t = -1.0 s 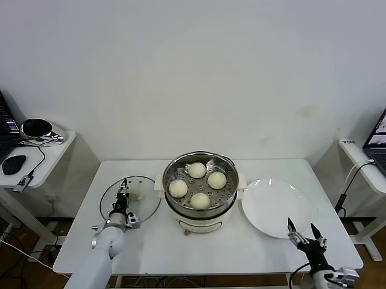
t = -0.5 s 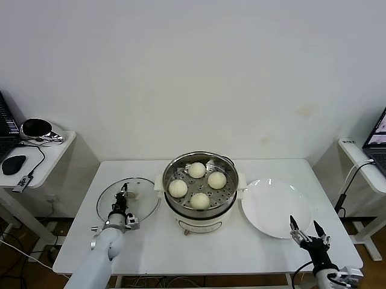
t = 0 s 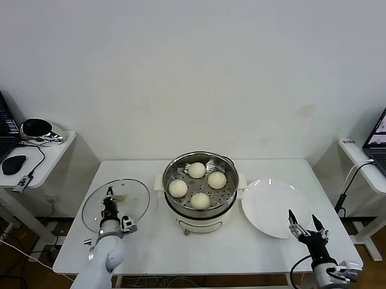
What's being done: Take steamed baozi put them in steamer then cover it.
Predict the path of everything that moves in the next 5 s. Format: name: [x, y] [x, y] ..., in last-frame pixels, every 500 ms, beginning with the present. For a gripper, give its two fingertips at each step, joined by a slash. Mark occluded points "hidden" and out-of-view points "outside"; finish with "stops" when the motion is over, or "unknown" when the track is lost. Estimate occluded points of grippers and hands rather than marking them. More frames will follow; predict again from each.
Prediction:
glass lid with cream handle: [116, 206] [108, 194] [127, 179] [169, 168] [198, 170] [204, 176] [202, 179] stops
robot's left gripper: [114, 186]/[115, 187] [100, 176]/[101, 178] [110, 156]/[110, 157] [160, 144]/[161, 146] [197, 148]/[197, 149] [204, 154]/[205, 155] [201, 155]/[201, 157] [200, 158]/[200, 159] [200, 157]/[200, 159] [199, 158]/[199, 160] [200, 158]/[200, 162]
robot's right gripper: [315, 217]/[294, 212] [314, 213]/[292, 208] [312, 216]/[290, 210] [312, 221]/[290, 215] [311, 224]/[289, 218] [309, 223]/[287, 217] [307, 223]/[285, 218] stops

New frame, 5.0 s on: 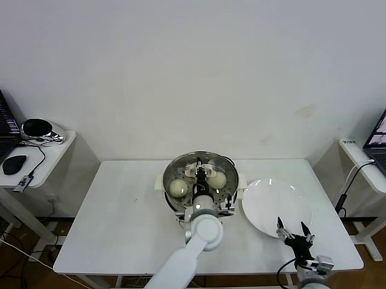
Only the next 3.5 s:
robot's left gripper: [200, 158]/[200, 162] [200, 154]/[201, 169] [200, 156]/[202, 175] [176, 155]/[186, 173] [124, 169]/[150, 179] [116, 217]/[142, 222] [116, 236]/[142, 239] [113, 237]/[140, 240]
robot's right gripper: [304, 224]/[282, 218] [303, 224]/[281, 218] [303, 224]/[281, 219] [300, 224]/[278, 220] [288, 223]/[265, 223] [291, 230]/[267, 230] [286, 231]/[262, 234] [289, 230]/[265, 233]

